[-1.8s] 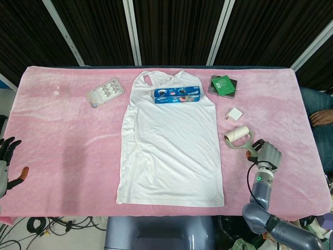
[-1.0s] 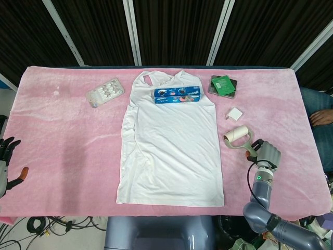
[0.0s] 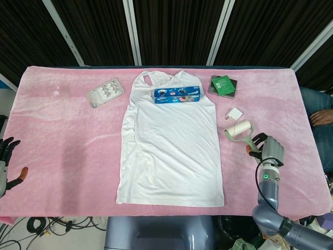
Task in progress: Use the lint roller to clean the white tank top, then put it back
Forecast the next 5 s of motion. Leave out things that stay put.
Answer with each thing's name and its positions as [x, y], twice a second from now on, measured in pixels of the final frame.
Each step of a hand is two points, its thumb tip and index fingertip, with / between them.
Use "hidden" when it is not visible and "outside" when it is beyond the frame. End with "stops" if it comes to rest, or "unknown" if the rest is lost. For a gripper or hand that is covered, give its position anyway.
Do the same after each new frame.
green-handled lint roller: [245, 137] [242, 133] [227, 142] [217, 148] [213, 149] [207, 148] [199, 146] [191, 145] [180, 143] [169, 141] [166, 139]
right robot hand: [248, 145]/[252, 141] [248, 142]/[251, 136] [234, 150]/[236, 143] [224, 154]/[225, 147] [220, 155]/[220, 148] [213, 153]/[214, 146] [205, 151]/[205, 144] [197, 150]/[197, 143] [186, 148]/[186, 140] [174, 145]/[174, 138] [172, 144]/[172, 137]

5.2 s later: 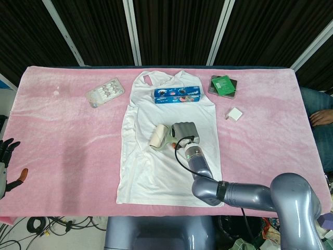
green-handled lint roller: [168, 139] [179, 142] [193, 145] [204, 149] [204, 150] [193, 148] [179, 148] [169, 149] [180, 149] [202, 149] [218, 149]
right robot hand: [173, 143]/[173, 136] [188, 146]/[186, 140] [203, 149]/[201, 142] [214, 153]/[212, 146] [213, 154]/[211, 147] [200, 153]/[200, 145] [186, 153]/[186, 145] [177, 154]/[176, 145] [189, 152]/[187, 145] [211, 153]/[209, 145] [227, 154]/[226, 146]

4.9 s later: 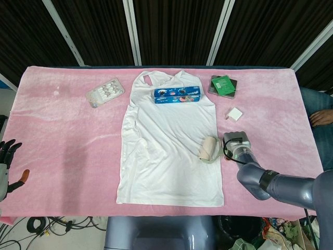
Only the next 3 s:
green-handled lint roller: [217, 151] [222, 139] [255, 139] [253, 142] [250, 146] stops
right robot hand: [226, 156]/[225, 147] [229, 146]/[230, 138] [262, 146]/[264, 139] [259, 149]/[261, 142] [257, 152]/[258, 146] [255, 151]/[259, 132] [265, 148]/[273, 116]

